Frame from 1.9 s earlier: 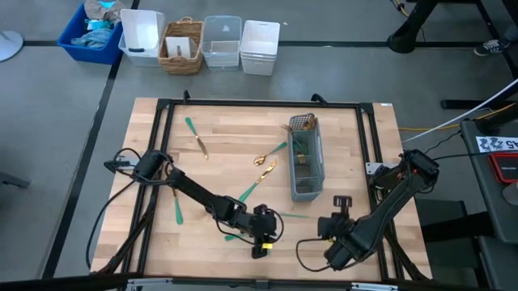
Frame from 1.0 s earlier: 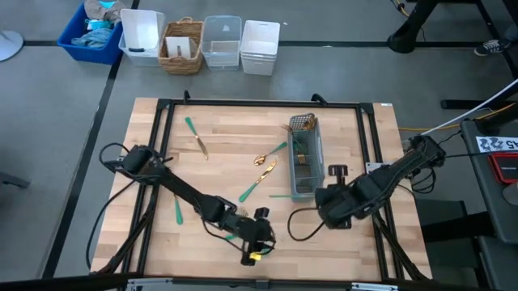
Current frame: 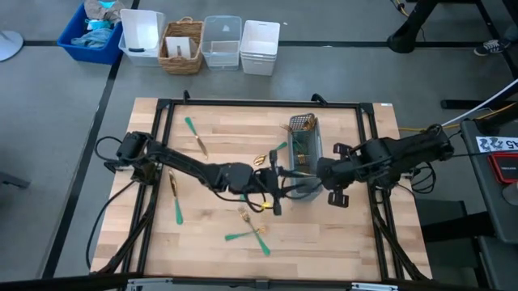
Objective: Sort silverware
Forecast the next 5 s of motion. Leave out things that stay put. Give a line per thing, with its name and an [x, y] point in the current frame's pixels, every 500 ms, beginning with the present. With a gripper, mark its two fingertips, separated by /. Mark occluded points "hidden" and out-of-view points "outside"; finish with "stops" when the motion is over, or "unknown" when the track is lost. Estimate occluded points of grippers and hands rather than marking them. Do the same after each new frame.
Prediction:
green-handled gold utensil: [296, 172] [294, 175] [292, 175] [291, 177] [288, 178] [285, 180] [287, 180] [307, 167] [317, 167] [321, 165] [322, 165]
robot's left gripper: [305, 179]/[306, 185] [304, 180]/[304, 186] [291, 169]/[293, 174] [284, 168]/[286, 173] [282, 175]/[284, 179] [280, 179]/[283, 184] [283, 184]/[285, 188] [283, 184]/[285, 189] [282, 185]/[284, 190] [280, 189]/[282, 194] [280, 189]/[282, 194]
robot's right gripper: [327, 179]/[327, 179] [322, 183]/[322, 183] [322, 183]/[322, 183] [320, 182]/[320, 181] [314, 179]/[314, 178] [308, 179]/[308, 179] [303, 177]/[303, 177] [318, 163]/[318, 163] [325, 165]/[326, 165] [329, 165]/[329, 165] [335, 160]/[335, 160]

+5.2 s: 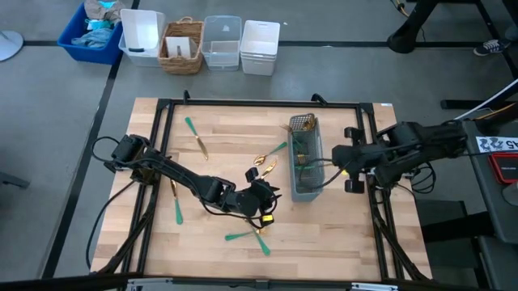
gray plastic basket: [306, 158] [310, 158] [316, 158] stops
robot's left gripper: [280, 189]/[282, 194] [280, 189]/[282, 194] [280, 189]/[282, 194] [273, 192]/[275, 196] [237, 204]/[240, 208] [238, 202]/[240, 206] [238, 202]/[241, 206] [233, 202]/[234, 204] [223, 194]/[224, 194] [232, 197]/[232, 197] [235, 206]/[238, 210]
robot's right gripper: [335, 165]/[335, 164] [336, 159]/[336, 158] [333, 165]/[333, 162] [328, 168]/[329, 162] [328, 171]/[329, 164] [323, 166]/[324, 159] [323, 165]/[324, 158] [325, 168]/[325, 161] [325, 168]/[326, 162] [324, 168]/[325, 161] [334, 165]/[334, 158]

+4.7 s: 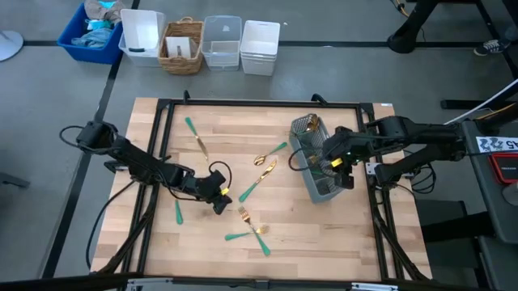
large green-handled gold fork: [254, 231] [254, 231] [254, 231] [254, 231] [255, 232] [261, 236] [292, 193] [309, 158] [306, 145] stops
robot's left gripper: [231, 200]/[232, 202] [235, 206]/[238, 211] [240, 208]/[242, 212] [242, 207]/[244, 211] [243, 210]/[244, 210] [249, 212]/[249, 212] [274, 188]/[274, 188] [293, 136]/[293, 136] [290, 126]/[290, 126] [288, 132]/[289, 137] [248, 139]/[251, 143]
robot's right gripper: [326, 168]/[326, 161] [339, 171]/[339, 163] [334, 192]/[334, 184] [328, 205]/[327, 198] [323, 211]/[323, 203] [324, 211]/[323, 203] [329, 203]/[328, 195] [330, 207]/[329, 200] stops

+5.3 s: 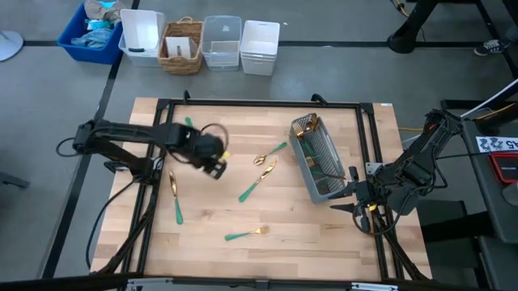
small green-handled gold fork: [246, 234] [246, 234] [246, 234] [246, 234] [246, 234] [246, 234] [246, 234] [246, 234] [247, 237] [263, 218] [291, 181]
robot's left gripper: [209, 165]/[214, 168] [207, 203]/[212, 206] [246, 220]/[248, 225] [241, 229]/[242, 236] [233, 236]/[233, 243] [232, 236]/[232, 243] [232, 236]/[232, 242] [232, 236]/[232, 242] [231, 237]/[231, 244] [217, 247]/[215, 255] [222, 232]/[222, 240]
robot's right gripper: [330, 207]/[329, 199] [327, 217]/[326, 209] [311, 235]/[310, 227] [282, 232]/[283, 227] [269, 231]/[271, 226] [269, 230]/[272, 226] [265, 231]/[267, 227] [265, 227]/[267, 225] [266, 228]/[266, 228] [280, 207]/[280, 207] [317, 163]/[317, 163]

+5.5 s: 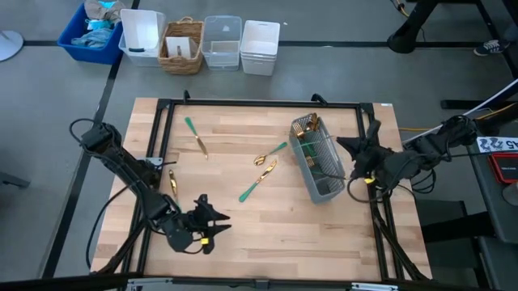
robot's left gripper: [231, 219]/[232, 226] [236, 208]/[238, 215] [239, 200]/[241, 207] [239, 200]/[241, 207] [242, 189]/[245, 195] [246, 157]/[251, 162] [261, 153]/[264, 158] [234, 172]/[238, 177] [205, 152]/[210, 153] [193, 134]/[199, 133] [193, 135]/[198, 134]
robot's right gripper: [338, 139]/[338, 139] [340, 139]/[340, 139] [333, 147]/[333, 147] [330, 151]/[330, 150] [330, 152]/[329, 148] [318, 159]/[320, 152] [313, 185]/[312, 177] [310, 197]/[309, 189] [306, 200]/[306, 192] stops

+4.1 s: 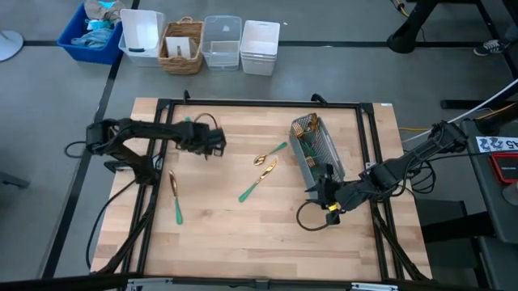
green-handled gold knife: [197, 137] [197, 137] [196, 138] [196, 138] [195, 140] [197, 139] [201, 144] [208, 156] [211, 165] [212, 171] [212, 173]
robot's left gripper: [201, 147]/[207, 148] [193, 134]/[199, 133] [194, 135]/[200, 134] [192, 137]/[197, 136] [193, 137]/[198, 135] [196, 139]/[197, 139] [200, 143]/[201, 143] [209, 152]/[209, 152] [212, 161]/[214, 162] [212, 162]/[215, 165] [215, 164]/[218, 167]

